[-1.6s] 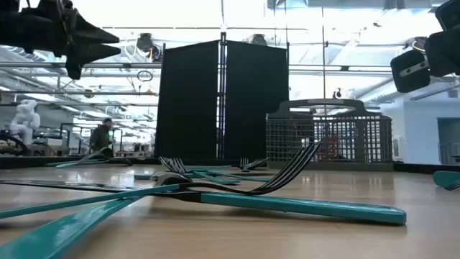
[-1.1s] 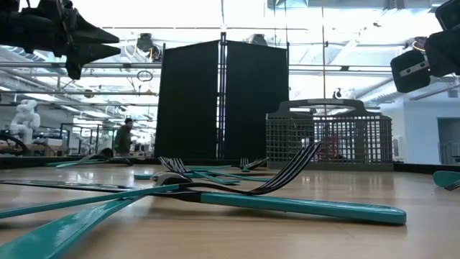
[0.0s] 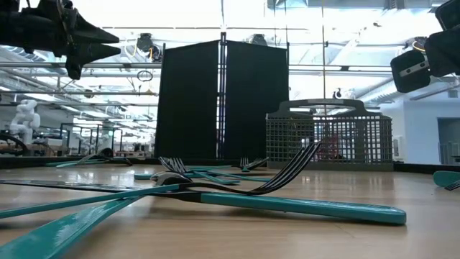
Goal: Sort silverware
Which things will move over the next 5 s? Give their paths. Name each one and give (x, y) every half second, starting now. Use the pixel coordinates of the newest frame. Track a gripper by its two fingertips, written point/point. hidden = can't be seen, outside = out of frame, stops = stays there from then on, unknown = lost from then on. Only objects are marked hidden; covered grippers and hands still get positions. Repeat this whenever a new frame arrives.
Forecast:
robot's left gripper: (120, 50)/(119, 41) (120, 50)/(119, 41) (120, 50)/(119, 41) (120, 50)/(119, 41) (120, 50)/(119, 41) (120, 50)/(119, 41) (120, 50)/(119, 41) (119, 28)/(118, 19) (135, 29)/(134, 19) (168, 36)/(169, 31) (159, 41)/(161, 37)
robot's right gripper: (432, 40)/(432, 40) (432, 40)/(432, 40) (432, 40)/(432, 40) (432, 40)/(432, 40) (432, 40)/(432, 40) (432, 40)/(432, 40) (429, 22)/(429, 22) (370, 22)/(370, 22) (369, 17)/(369, 17) outside (276, 19)/(276, 20)

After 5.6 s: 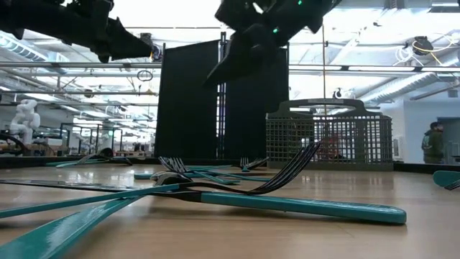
teal-handled knife: (203, 197) (203, 197) (203, 197) (203, 197) (203, 197) (203, 197) (203, 197) (200, 197) (181, 192) (170, 189) (171, 189)
teal-handled fork: (158, 189) (158, 189) (158, 189) (158, 189) (158, 189) (158, 189) (158, 189) (156, 189) (138, 189) (127, 189) (127, 189)
robot's left gripper: (151, 53)/(152, 50) (151, 56)/(153, 52) (152, 53)/(153, 50) (152, 43)/(149, 34) (133, 45)/(122, 31) (122, 60)/(108, 48) (122, 66)/(108, 54) (127, 68)/(115, 57) stops
robot's right gripper: (202, 86)/(201, 86) (191, 102)/(190, 102) (186, 85)/(185, 89) (182, 57)/(183, 66) (170, 84)/(174, 95) (245, 106)/(255, 115) (270, 116)/(275, 128) (331, 180)/(329, 182) (258, 180)/(262, 181) (236, 166)/(242, 168) (220, 178)/(228, 179)

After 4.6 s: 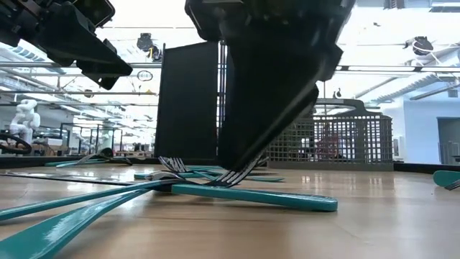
teal-handled knife: (170, 189) (171, 189) (172, 189) (173, 190) (179, 182) (209, 139) (243, 100) (289, 76) (335, 52) (363, 67) (376, 86)
teal-handled fork: (127, 189) (127, 189) (126, 189) (124, 189) (121, 183) (118, 156) (106, 138) (60, 158) (15, 179) (6, 183) (6, 183)
teal-handled spoon: (88, 214) (88, 214) (88, 213) (88, 213) (93, 213) (117, 212) (137, 211) stops
robot's left gripper: (127, 69)/(114, 58) (127, 69)/(114, 58) (127, 69)/(114, 58) (127, 69)/(114, 58) (127, 69)/(114, 58) (127, 69)/(114, 58) (127, 69)/(114, 58) (123, 75)/(110, 65) (122, 77)/(109, 67) (135, 63)/(123, 53) (155, 46)/(146, 39)
robot's right gripper: (224, 159)/(230, 162) (220, 180)/(227, 180) (220, 230)/(227, 222) (178, 211)/(191, 208) (168, 200)/(181, 197) (188, 205)/(190, 205) (274, 74)/(275, 76) (306, 50)/(306, 52) (329, 39)/(329, 39) (374, 79)/(375, 79) (379, 83)/(381, 83)

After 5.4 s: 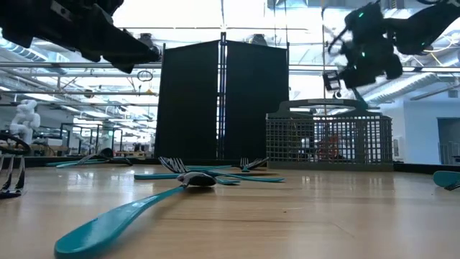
teal-handled knife: (352, 87) (356, 103) (360, 119) (362, 129) stops
robot's left gripper: (157, 56)/(149, 50) (161, 89)/(154, 85) (173, 63)/(167, 56) (177, 48)/(171, 42) (179, 35)/(174, 28) (183, 43)/(179, 38) (180, 62)/(175, 58) (185, 65)/(181, 58) (154, 117)/(151, 108) (154, 165)/(151, 161) (146, 181)/(144, 181)
robot's right gripper: (349, 85)/(350, 85) (359, 93)/(359, 93) (356, 110)/(360, 110) (348, 103)/(357, 102) (296, 63)/(302, 64) (343, 81)/(345, 89) (378, 117)/(377, 121) (255, 91)/(257, 94) (214, 114)/(217, 114) (217, 117)/(220, 117) (217, 116)/(220, 117)

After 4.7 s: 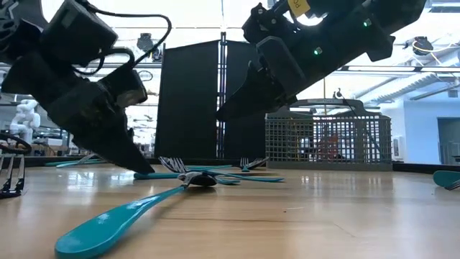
robot's left gripper: (149, 178)/(147, 176) (139, 187)/(136, 189) (133, 192)/(129, 195) (134, 191)/(132, 192) (134, 190)/(132, 192) (131, 182)/(129, 184) (131, 181)/(129, 183) (140, 170)/(137, 173) (142, 168)/(139, 171) stops
robot's right gripper: (217, 117)/(220, 117) (217, 116)/(220, 117) (217, 116)/(220, 117) (217, 116)/(220, 117) (217, 116)/(220, 117) (223, 131)/(226, 130) (234, 154)/(235, 153) (202, 108)/(203, 111) (157, 142)/(159, 142) (159, 147)/(161, 146) (160, 149)/(163, 147)

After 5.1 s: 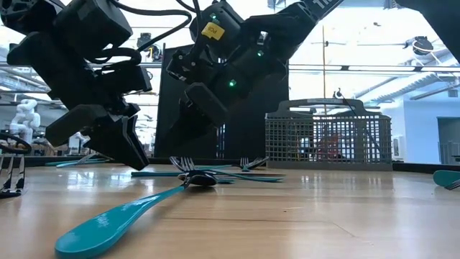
teal-handled fork: (226, 173) (226, 173) (226, 174) (226, 174) (226, 174) (224, 174) (224, 174) (224, 174) (224, 174) (215, 175) (213, 176)
robot's left gripper: (143, 167)/(141, 170) (143, 167)/(140, 170) (145, 161)/(142, 163) (147, 175)/(145, 177) (158, 137)/(156, 137) (153, 114)/(151, 111) (137, 139)/(135, 136) (147, 150)/(142, 146) (145, 172)/(139, 173) (144, 176)/(138, 178) (137, 183)/(131, 186)
robot's right gripper: (160, 149)/(163, 147) (159, 157)/(162, 155) (159, 174)/(162, 171) (159, 173)/(162, 171) (173, 182)/(173, 182) (166, 180)/(167, 180) (162, 177)/(163, 177) (162, 176)/(162, 176) (161, 176)/(162, 176) (152, 166)/(153, 166) (150, 158)/(150, 158)

